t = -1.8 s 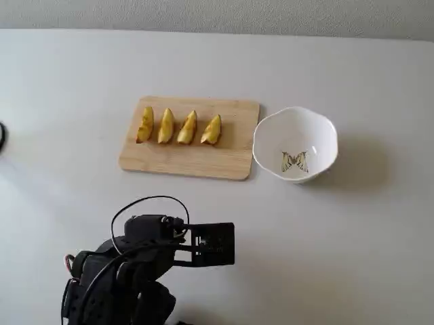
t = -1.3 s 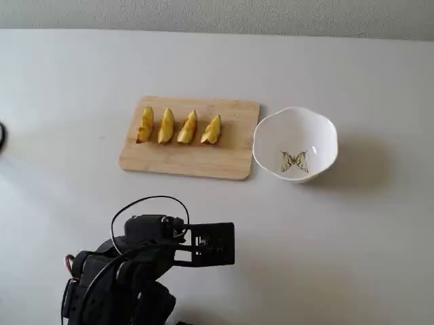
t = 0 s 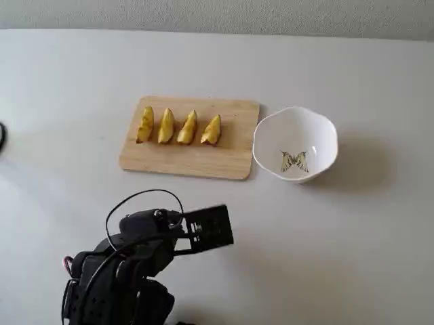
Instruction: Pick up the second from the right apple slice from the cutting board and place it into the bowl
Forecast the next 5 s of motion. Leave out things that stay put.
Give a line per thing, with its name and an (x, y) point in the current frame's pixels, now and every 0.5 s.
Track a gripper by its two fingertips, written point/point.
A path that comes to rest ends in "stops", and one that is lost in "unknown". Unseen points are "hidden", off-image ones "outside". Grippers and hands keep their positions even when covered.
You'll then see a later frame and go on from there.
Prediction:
yellow apple slice: (188, 128) (188, 128) (188, 128) (188, 128) (188, 128) (188, 128) (186, 122) (185, 116) (247, 106) (306, 107) (302, 150)
gripper: (180, 215)/(180, 215) (166, 184)/(156, 170) (173, 124)/(159, 111) (184, 123)/(171, 111) (193, 127)/(181, 116) (198, 134)/(182, 119) (199, 131)/(193, 126) (189, 115)/(183, 108) (214, 80)/(210, 69) (310, 109)/(312, 97) (310, 127)/(316, 95)

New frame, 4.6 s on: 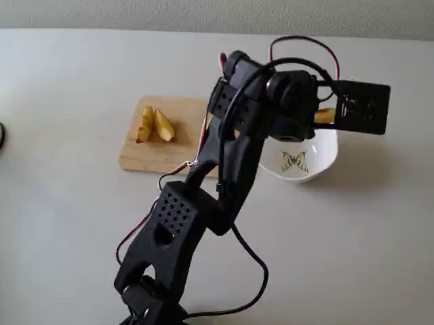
yellow apple slice: (316, 116) (299, 158) stops
gripper: (315, 118)/(318, 106) (300, 121)/(305, 85) (203, 38)/outside (48, 87)/(48, 87) (123, 174)/(123, 174) (174, 200)/(174, 200) (181, 221)/(181, 221) (187, 227)/(187, 227) stops

